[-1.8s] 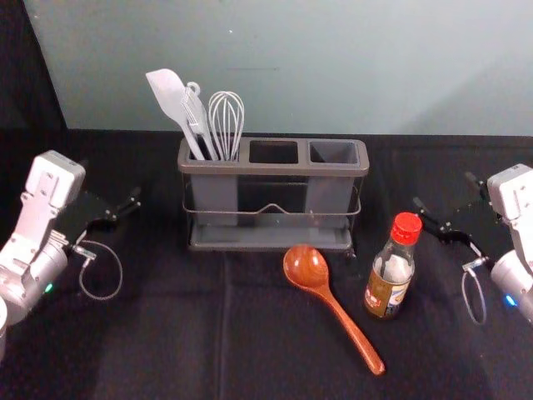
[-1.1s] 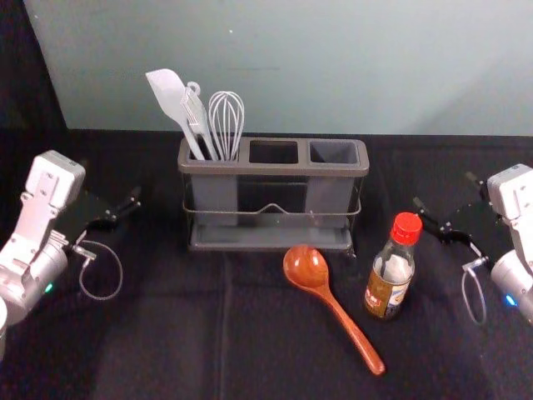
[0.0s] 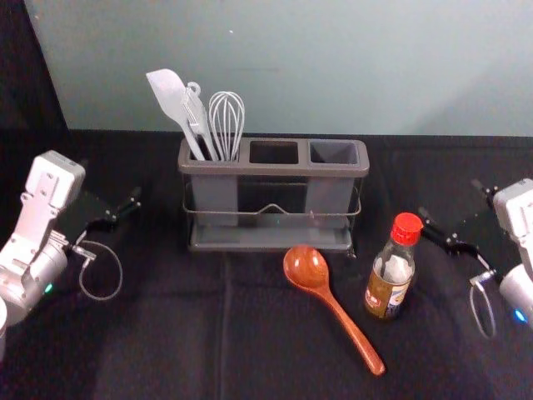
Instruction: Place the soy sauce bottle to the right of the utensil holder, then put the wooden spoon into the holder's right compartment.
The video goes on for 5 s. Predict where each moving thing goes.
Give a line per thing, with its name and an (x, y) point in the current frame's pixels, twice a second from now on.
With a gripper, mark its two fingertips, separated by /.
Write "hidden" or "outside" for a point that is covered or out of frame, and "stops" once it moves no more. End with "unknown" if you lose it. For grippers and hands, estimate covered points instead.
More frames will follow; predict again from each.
soy sauce bottle with red cap: (391, 268) (391, 268) (391, 268) (391, 268) (391, 268) (391, 268) (394, 268) (410, 250) (424, 224) (416, 204) (398, 191)
robot's right gripper: (423, 214)/(472, 187) (449, 230)/(504, 199) (437, 258)/(485, 223) (396, 253)/(440, 217) (369, 236)/(413, 204) (372, 235)/(408, 208) (388, 230)/(406, 217) (408, 210)/(427, 197) (431, 180)/(450, 170) (417, 160)/(436, 152) (397, 147)/(415, 139)

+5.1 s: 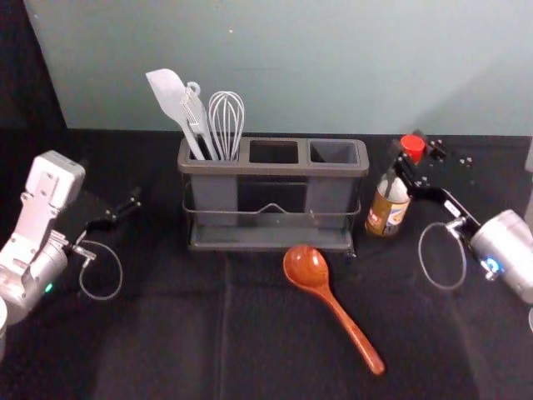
soy sauce bottle with red cap: (394, 188) (386, 187) (378, 187) stops
robot's right gripper: (393, 146)/(410, 138) (380, 143)/(397, 136) (376, 145)/(394, 138) (381, 124)/(416, 111) (374, 132)/(423, 106) (323, 226)/(367, 190) (312, 271)/(353, 236) (312, 270)/(353, 235) (311, 283)/(351, 248) (324, 295)/(367, 267) (312, 308)/(354, 280)

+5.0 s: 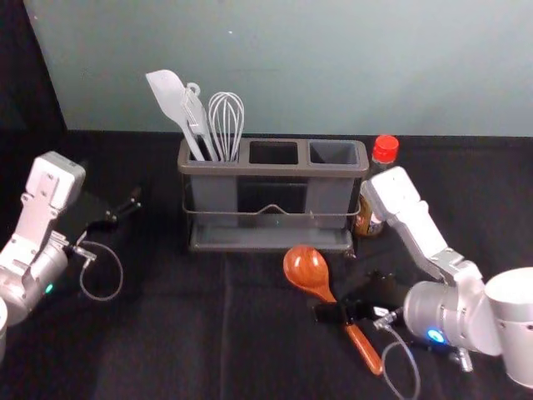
wooden spoon: (328, 299) (328, 299) (328, 299) (328, 299) (328, 299) (329, 296) (336, 277) (343, 259) (359, 227) (382, 191) (396, 169)
robot's right gripper: (312, 308)/(354, 280) (291, 295)/(333, 270) (286, 289)/(328, 263) (284, 287)/(326, 262) (283, 285)/(325, 261) (284, 281)/(323, 258) (288, 276)/(323, 255) (288, 281)/(321, 252) (316, 191)/(356, 162) (358, 140)/(407, 111) (360, 139)/(410, 111)

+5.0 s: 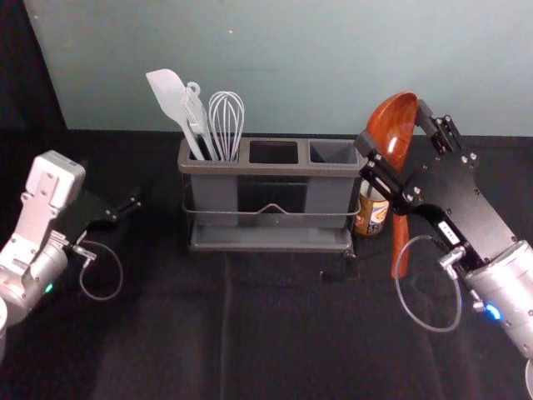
wooden spoon: (396, 169) (397, 166) (371, 122) (346, 71) (337, 87) (328, 102) (325, 121) (328, 139) (324, 151) (322, 156) (322, 156)
robot's right gripper: (360, 139)/(410, 111) (363, 136)/(413, 108) (334, 89)/(379, 60) (311, 42)/(354, 12) (290, 35)/(331, 3) (285, 63)/(324, 33) (291, 91)/(330, 62) (299, 108)/(336, 81) (303, 99)/(349, 69) (331, 71)/(383, 40) (454, 36)/(524, 19)

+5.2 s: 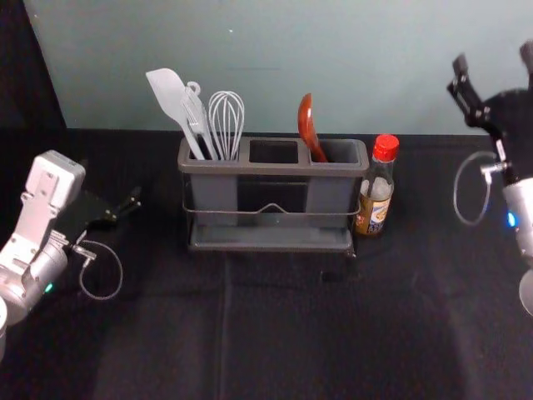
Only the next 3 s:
robot's right gripper: (456, 64)/(522, 50) (439, 136)/(496, 116) (428, 167)/(478, 139) (428, 166)/(477, 139) (430, 168)/(480, 144) stops

